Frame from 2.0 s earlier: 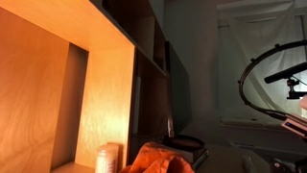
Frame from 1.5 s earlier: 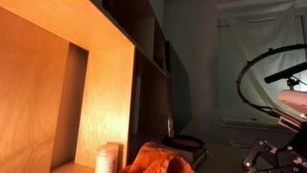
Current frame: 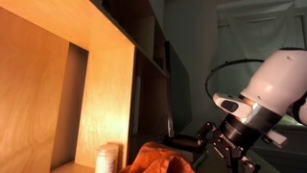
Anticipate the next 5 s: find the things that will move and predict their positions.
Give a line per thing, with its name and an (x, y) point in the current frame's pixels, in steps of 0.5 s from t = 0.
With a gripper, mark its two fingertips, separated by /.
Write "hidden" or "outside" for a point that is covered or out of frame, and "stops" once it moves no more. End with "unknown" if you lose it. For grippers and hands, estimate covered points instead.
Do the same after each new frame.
orange towel: (158, 161) (158, 161) (158, 161) (158, 161) (160, 160) (164, 155) (169, 157) (170, 160) stops
gripper: (198, 154)/outside (188, 161)/outside (183, 171)/outside outside outside (177, 140)/(178, 142) (184, 143)/(189, 152) (196, 139)/(209, 164) (216, 163)/outside outside (229, 168)/outside

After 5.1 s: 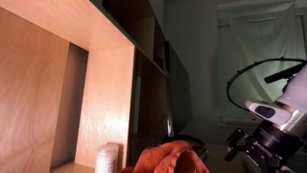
gripper: (228, 162)/outside (241, 167)/outside outside outside outside outside outside outside outside outside outside

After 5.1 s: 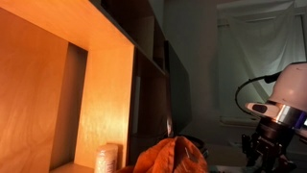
white and teal tennis racket: (230, 171) (232, 166) (234, 165) (234, 165) (232, 167) (230, 168) (227, 170) hidden hidden hidden hidden
gripper: (248, 171)/outside (250, 161)/(256, 166) (253, 157)/(259, 162) (261, 160)/(266, 164) (271, 167)/(276, 171) outside outside outside outside outside (239, 170)/outside

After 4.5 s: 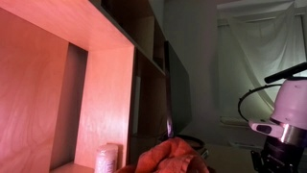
gripper: outside (241, 171)/outside (223, 165)/outside (216, 169)/outside outside outside outside outside (216, 165)/outside (223, 160)/outside (222, 142)/(240, 165)

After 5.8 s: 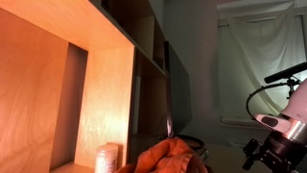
gripper: (245, 169)/outside (245, 168)/outside (242, 157)/outside (254, 165)/outside outside outside outside outside stops

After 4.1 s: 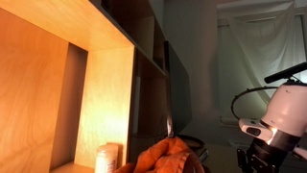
white and teal tennis racket: hidden hidden hidden hidden (244, 166) (253, 163) (255, 161) (242, 164) (239, 166) (244, 165) (250, 167)
gripper: outside outside outside outside (238, 157)/(243, 161) (245, 148)/(250, 153) (255, 145)/(261, 150) (260, 150)/(267, 155) (259, 162)/(265, 167) (245, 156)/(250, 160) (244, 160)/(249, 164)

